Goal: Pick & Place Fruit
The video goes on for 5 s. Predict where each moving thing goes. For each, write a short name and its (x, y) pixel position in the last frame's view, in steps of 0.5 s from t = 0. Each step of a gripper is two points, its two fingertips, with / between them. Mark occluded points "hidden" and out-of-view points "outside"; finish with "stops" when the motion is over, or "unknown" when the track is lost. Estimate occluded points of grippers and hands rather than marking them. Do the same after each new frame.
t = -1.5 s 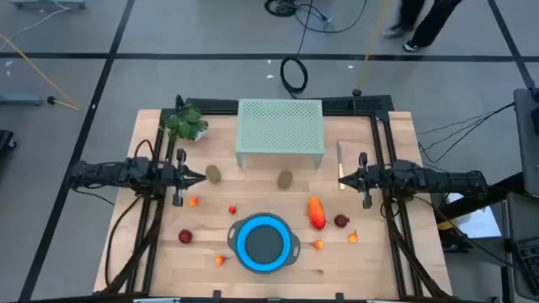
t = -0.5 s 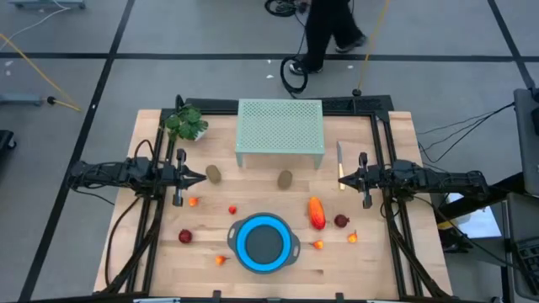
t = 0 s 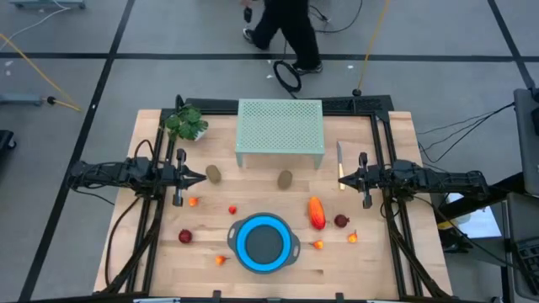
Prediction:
robot's right gripper: (338, 181)/(338, 180) (338, 181)/(338, 180) (338, 181)/(338, 180) (338, 181)/(338, 180) (339, 179)/(339, 179) (338, 180)/(338, 180) (326, 193)/(326, 193) (320, 201)/(320, 201) (321, 204)/(321, 204) (321, 206)/(321, 206) (329, 212)/(329, 212)

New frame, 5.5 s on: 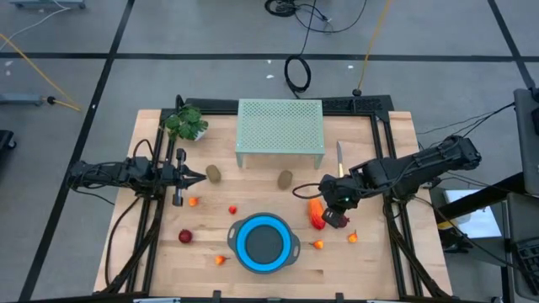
robot's right gripper: (329, 210)/(329, 210) (332, 210)/(335, 206) (333, 212)/(341, 203) (333, 213)/(341, 203) (332, 213)/(339, 203) (327, 212)/(339, 196) (314, 215)/(325, 198) (311, 213)/(321, 196) (308, 207)/(321, 192) (311, 205)/(326, 191) (321, 205)/(337, 189)

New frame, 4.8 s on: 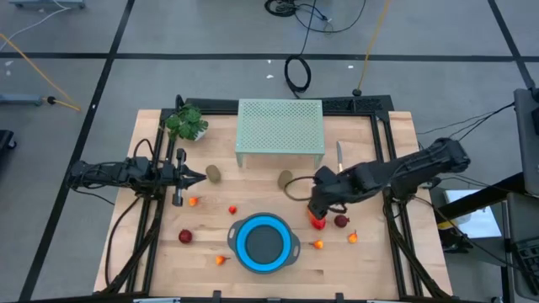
robot's right gripper: (314, 205)/(330, 189) (321, 204)/(339, 189) (317, 208)/(337, 197) (315, 214)/(335, 203) (312, 214)/(332, 204) (312, 216)/(332, 207) (310, 219)/(330, 210) (309, 220)/(328, 212) stops

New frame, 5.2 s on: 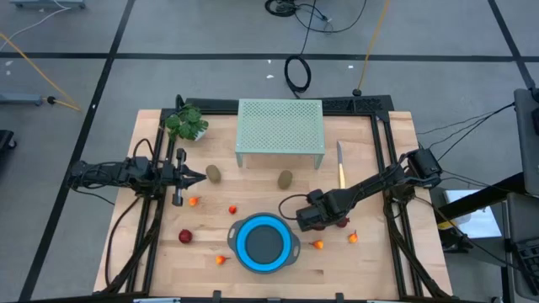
robot's right gripper: (310, 221)/(329, 214) (308, 216)/(327, 209) (289, 220)/(303, 210) (285, 227)/(295, 212) (280, 233)/(290, 218) (280, 232)/(290, 216) (279, 236)/(289, 221) (282, 229)/(289, 220) (278, 223)/(278, 222) (265, 220)/(265, 220) (271, 226)/(271, 226)

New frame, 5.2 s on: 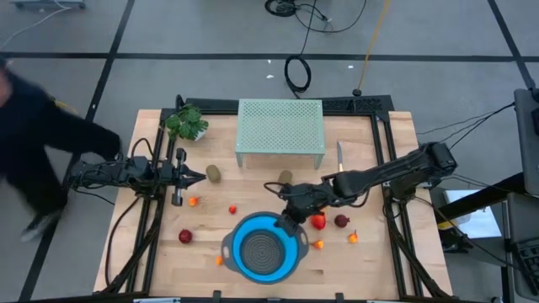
blue and grey colander: (264, 247) (273, 221) (280, 191) (280, 170) (276, 137) (274, 122) (272, 113) (273, 114) (275, 116) stops
robot's right gripper: (275, 225)/(275, 225) (281, 198)/(281, 198) (292, 168)/(292, 168) (291, 152)/(291, 152) (293, 120)/(293, 120) (293, 104)/(293, 104) (292, 100)/(292, 100) (292, 104)/(292, 104) (292, 105)/(292, 105) (289, 111)/(289, 111) (290, 110)/(291, 110)

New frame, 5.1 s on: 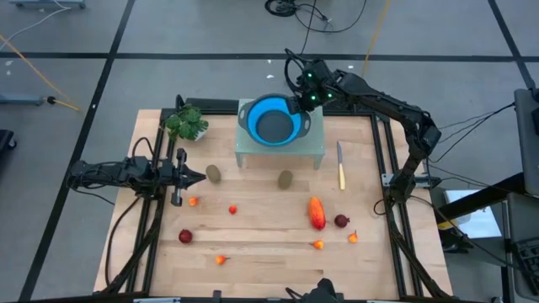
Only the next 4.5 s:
robot's right gripper: (290, 110)/(291, 109) (287, 107)/(290, 106) (288, 103)/(293, 102) (298, 91)/(302, 88) (312, 95)/(312, 95) (315, 106)/(315, 106) (319, 131)/(319, 131) (328, 144)/(328, 144) (336, 147)/(336, 147) (339, 150)/(339, 150)

